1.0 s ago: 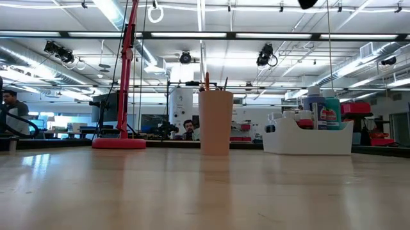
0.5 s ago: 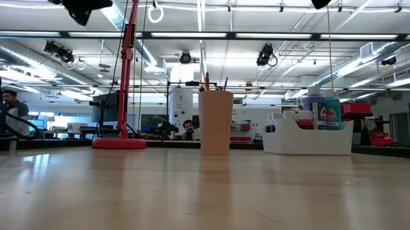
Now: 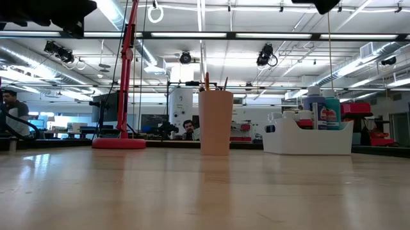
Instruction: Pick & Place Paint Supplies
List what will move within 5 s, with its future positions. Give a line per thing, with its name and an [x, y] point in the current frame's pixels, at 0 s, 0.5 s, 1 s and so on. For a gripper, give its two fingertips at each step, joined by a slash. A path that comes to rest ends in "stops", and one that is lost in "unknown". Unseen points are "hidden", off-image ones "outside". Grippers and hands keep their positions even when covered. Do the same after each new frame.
robot's left gripper: [96, 3]/outside [91, 15]/[82, 9] [96, 32]/[89, 27] stops
robot's right gripper: outside/[291, 0] [328, 6]/[315, 22] [347, 12]/[333, 27] [354, 34]/[337, 47] [367, 38]/[345, 51] [366, 43]/[344, 55] stops

